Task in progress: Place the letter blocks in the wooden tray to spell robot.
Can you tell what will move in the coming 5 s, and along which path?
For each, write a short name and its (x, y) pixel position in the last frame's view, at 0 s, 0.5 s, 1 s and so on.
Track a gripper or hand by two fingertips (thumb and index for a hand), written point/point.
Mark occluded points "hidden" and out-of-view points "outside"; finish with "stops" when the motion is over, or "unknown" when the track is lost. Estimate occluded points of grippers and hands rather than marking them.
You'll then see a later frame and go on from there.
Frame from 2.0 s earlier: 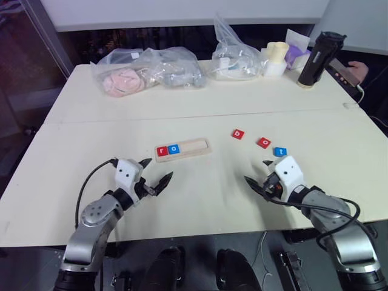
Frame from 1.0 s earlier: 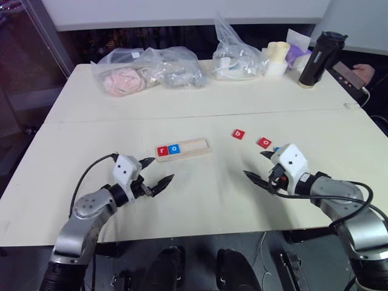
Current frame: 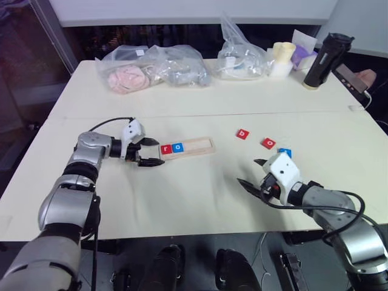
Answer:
wooden tray: (187, 149) (187, 149) (188, 148) (189, 148) (195, 152) (211, 159) (225, 170) (232, 179) (231, 179) (229, 179) (227, 179)
red letter r block: (166, 149) (166, 149) (167, 149) (169, 149) (175, 152) (189, 156) (202, 168) (210, 176) (208, 177) (207, 177) (205, 177)
blue letter o block: (178, 147) (178, 147) (179, 147) (180, 147) (186, 150) (201, 156) (215, 168) (222, 176) (221, 177) (219, 177) (217, 176)
smartphone with cable: (351, 78) (351, 78) (351, 79) (351, 80) (354, 81) (361, 83) (358, 82) (358, 82) (354, 81) (351, 79) (347, 77)
left gripper: (159, 143)/(166, 162) (163, 142)/(170, 161) (166, 142)/(172, 160) (168, 142)/(175, 160) (174, 145)/(180, 162) (190, 150)/(193, 169) (203, 161)/(206, 180) (210, 169)/(214, 190) (207, 169)/(212, 192) (204, 169)/(209, 194) (184, 167)/(192, 191)
right gripper: (253, 160)/(236, 178) (253, 160)/(236, 178) (255, 162)/(237, 179) (255, 162)/(237, 180) (254, 159)/(237, 177) (256, 156)/(238, 174) (256, 155)/(239, 173) (258, 155)/(241, 173) (258, 155)/(240, 173) (258, 155)/(240, 173) (253, 149)/(235, 167)
human hand: (355, 74)/(351, 79) (355, 72)/(350, 79) (354, 75)/(349, 82) (354, 76)/(348, 84) (356, 75)/(352, 84) (362, 80)/(360, 89) (366, 73)/(358, 82) (363, 79)/(357, 86) (360, 78)/(354, 84) (356, 76)/(351, 82) (348, 71)/(344, 81)

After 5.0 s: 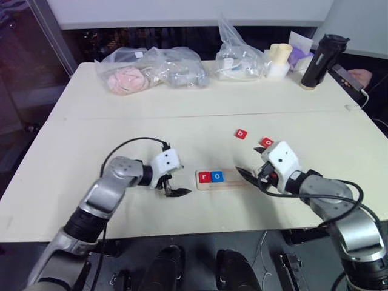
wooden tray: (227, 179) (229, 179) (221, 178) (217, 177) (213, 177) (215, 177) (218, 178) (219, 179) stops
red letter r block: (205, 177) (206, 177) (199, 177) (194, 177) (190, 176) (192, 177) (195, 177) (196, 178) stops
blue letter o block: (217, 176) (218, 176) (211, 176) (207, 176) (203, 175) (205, 176) (207, 176) (209, 177) stops
red letter b block: (241, 134) (241, 134) (233, 132) hidden hidden (275, 164) (274, 173) (275, 176) (277, 177) (278, 177) (253, 176)
red letter o block: (267, 143) hidden (261, 140) hidden hidden (253, 139) (256, 140) (258, 140) stops
blue letter t block: hidden (284, 153) hidden (268, 147) (266, 146) (269, 147) (272, 148) (275, 149) (276, 150) (277, 150) hidden
smartphone with cable: (347, 77) (352, 77) (341, 73) (332, 72) (325, 70) (331, 70) (336, 70) (339, 70) stops
left gripper: (184, 167)/(192, 191) (169, 126)/(187, 142) (169, 144)/(181, 169) (170, 142)/(183, 166) (171, 144)/(185, 167) (178, 158)/(186, 186) (178, 161)/(186, 189) (177, 161)/(185, 189) (178, 160)/(186, 188) (179, 158)/(187, 186) (178, 162)/(186, 191)
right gripper: (253, 149)/(235, 167) (239, 130)/(230, 140) (234, 124)/(224, 139) (231, 125)/(223, 137) (235, 131)/(228, 139) (269, 153)/(262, 163) (273, 162)/(265, 176) (281, 165)/(269, 188) (275, 164)/(271, 189) (277, 170)/(275, 183) (251, 168)/(251, 182)
human hand: (348, 71)/(344, 81) (353, 71)/(348, 78) (343, 69)/(338, 76) (335, 68)/(331, 75) (330, 64)/(325, 73) (334, 65)/(329, 74) (338, 66)/(333, 75) (339, 64)/(335, 75) (341, 67)/(338, 76) stops

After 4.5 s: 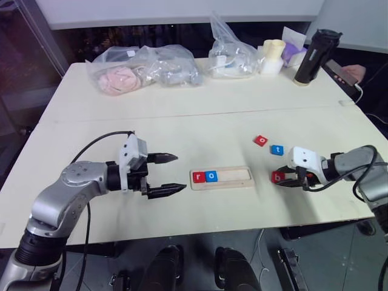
red letter b block: (278, 177) (253, 176) (228, 174) (223, 173) (222, 174) (222, 174) (221, 174) (219, 174) stops
red letter o block: (261, 141) (260, 140) (260, 140) (259, 140) (259, 140) (259, 140) (258, 140) (254, 138) (249, 135) (246, 133) hidden
smartphone with cable: (342, 73) (341, 72) (340, 72) (340, 72) (339, 73) (339, 73) (338, 73) (335, 72) (333, 71) stops
left gripper: (179, 158)/(187, 186) (178, 162)/(186, 191) (177, 167)/(185, 196) (176, 167)/(184, 197) (175, 163)/(183, 191) (179, 160)/(187, 188) (184, 158)/(192, 187) stops
right gripper: (277, 170)/(275, 183) (251, 168)/(251, 182) (226, 167)/(227, 180) (220, 166)/(222, 179) (217, 162)/(221, 187) (229, 153)/(228, 173) (249, 138)/(241, 149) (255, 130)/(244, 137) (251, 129)/(242, 137) (248, 128)/(239, 137) (242, 126)/(233, 138)
human hand: (342, 67)/(338, 78) (342, 66)/(338, 77) (343, 66)/(337, 77) (343, 65)/(337, 78) (340, 67)/(336, 78) (340, 68)/(335, 78) (342, 68)/(336, 78) (339, 66)/(333, 76) (337, 64)/(331, 76) (335, 63)/(330, 75) (333, 63)/(329, 75)

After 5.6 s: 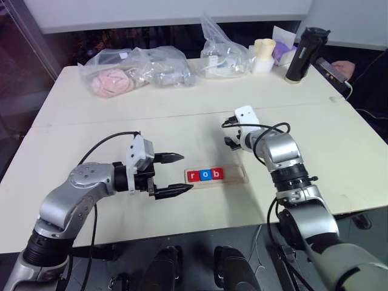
wooden tray: (216, 176) (216, 176) (216, 176) (218, 177) (219, 177) (219, 177) (220, 177) (221, 179) stops
red letter o block: hidden hidden (245, 139) (245, 155) (243, 171) (239, 172) (235, 173) (235, 174) (235, 174) stops
smartphone with cable: (331, 70) (330, 70) (331, 71) (334, 71) (335, 72) (337, 72) stops
right gripper: (236, 124)/(226, 139) (242, 124)/(231, 138) (245, 131)/(236, 144) (245, 148)/(241, 162) (242, 165)/(242, 178) (237, 165)/(238, 179) (233, 166)/(235, 179) (232, 161)/(235, 180) (231, 156)/(235, 180) (234, 150)/(236, 175) (233, 144)/(232, 169)
human hand: (332, 64)/(329, 75) (331, 65)/(328, 76) (332, 66)/(328, 76) (335, 65)/(331, 76) (336, 66)/(333, 76) (339, 67)/(334, 77) (341, 69)/(336, 78) (341, 69)/(337, 78) (343, 70)/(337, 79) (339, 69)/(336, 78) (339, 69)/(336, 78)

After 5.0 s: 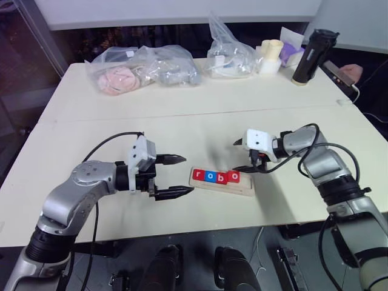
wooden tray: (222, 182) (222, 182) (221, 181) (222, 182) (223, 179) (225, 175) (227, 175) (225, 175) (224, 174) stops
blue letter t block: hidden hidden hidden hidden (276, 148) hidden hidden (273, 150) (273, 149) (274, 159) (271, 172)
smartphone with cable: (339, 73) (339, 73) (338, 73) (339, 73) (339, 73) (339, 73) (339, 73) (337, 73) (335, 73) (331, 72) (330, 71)
right gripper: (233, 144)/(232, 169) (232, 148)/(232, 173) (247, 152)/(245, 178) (251, 150)/(246, 176) (251, 151)/(247, 176) (253, 144)/(249, 169) (253, 135)/(251, 161) (273, 124)/(261, 137) (276, 139)/(265, 150) (276, 153)/(268, 163) (273, 164)/(266, 176)
human hand: (339, 69)/(336, 78) (339, 68)/(336, 78) (337, 67)/(335, 78) (341, 69)/(336, 78) (341, 69)/(336, 78) (341, 68)/(336, 78) (340, 67)/(336, 78) (338, 65)/(334, 78) (336, 68)/(332, 78) (331, 67)/(328, 77) (330, 65)/(327, 76)

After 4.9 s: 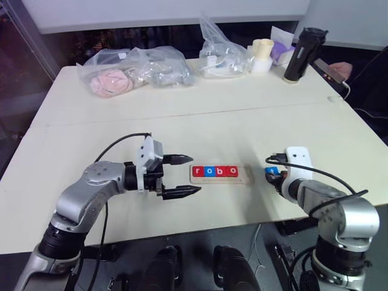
blue letter o block: (209, 172) (212, 172) stops
red letter b block: (221, 171) (224, 172) stops
red letter o block: (232, 171) (235, 172) (236, 173) stops
blue letter t block: (272, 172) (270, 173) (272, 174) (275, 176) (264, 171) (256, 171) (252, 173) stops
smartphone with cable: (329, 71) (334, 71) (335, 71) (342, 73) stops
right gripper: (273, 165)/(266, 176) (272, 158)/(263, 175) (276, 154)/(273, 181) (271, 165)/(271, 187) (260, 163)/(261, 179) (253, 164)/(253, 178) (249, 166)/(249, 179) (250, 161)/(249, 176) (256, 150)/(253, 170) (264, 142)/(259, 165) (262, 144)/(258, 168)
human hand: (329, 65)/(326, 76) (335, 65)/(332, 76) (336, 64)/(332, 76) (343, 67)/(338, 78) stops

